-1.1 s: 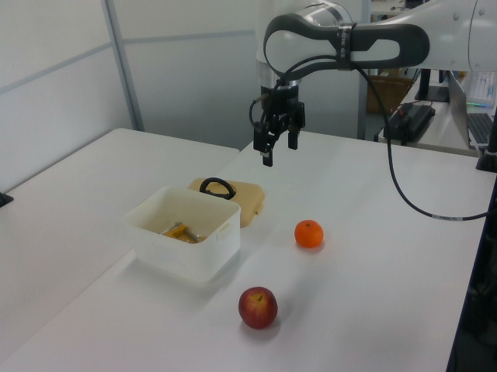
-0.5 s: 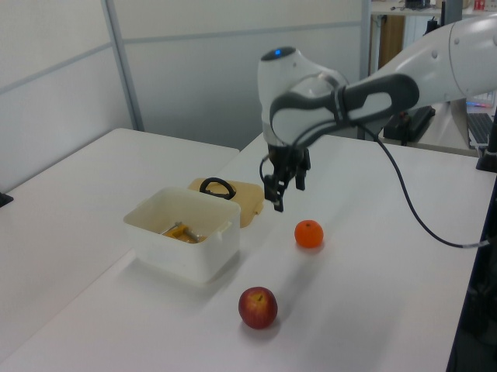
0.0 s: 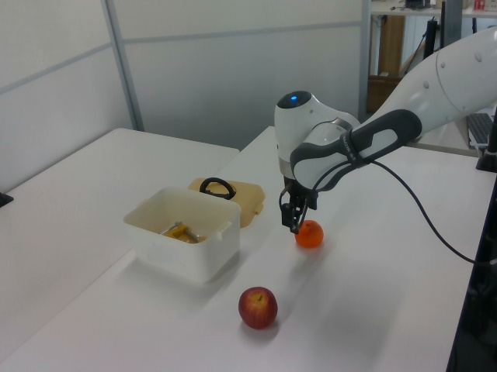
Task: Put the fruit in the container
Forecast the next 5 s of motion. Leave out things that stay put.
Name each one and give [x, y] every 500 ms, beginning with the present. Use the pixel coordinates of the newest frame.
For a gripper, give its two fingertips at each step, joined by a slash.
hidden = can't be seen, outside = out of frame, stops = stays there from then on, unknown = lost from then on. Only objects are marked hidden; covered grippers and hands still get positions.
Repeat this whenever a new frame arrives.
orange: [309, 234] [309, 234] [305, 222] [260, 177] [213, 207] [213, 232] stops
red apple: [258, 308] [258, 308] [258, 308] [258, 308] [258, 308] [258, 308] [258, 308] [258, 308] [257, 306] [247, 282] [220, 219]
gripper: [312, 210]/[295, 232] [317, 220]/[303, 244] [312, 215]/[299, 234] [270, 173]/[249, 183] [225, 203]/[200, 212] [224, 195]/[193, 206] [239, 229]/[212, 251] [256, 277]/[233, 307] [271, 290]/[252, 322] [262, 278]/[243, 306] [240, 201]/[213, 218]

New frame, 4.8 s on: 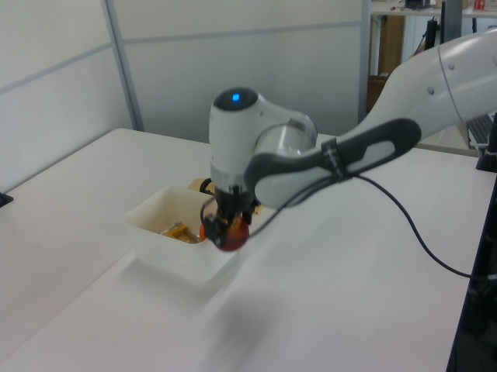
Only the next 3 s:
red apple: [230, 232] [207, 202] [195, 241] [192, 250] stops
gripper: [246, 229]/[222, 250] [226, 196]/[197, 209] [219, 207]/[186, 219] [236, 207]/[208, 225] [274, 180]/[253, 202] [291, 165]/[272, 187] [292, 165]/[273, 186]

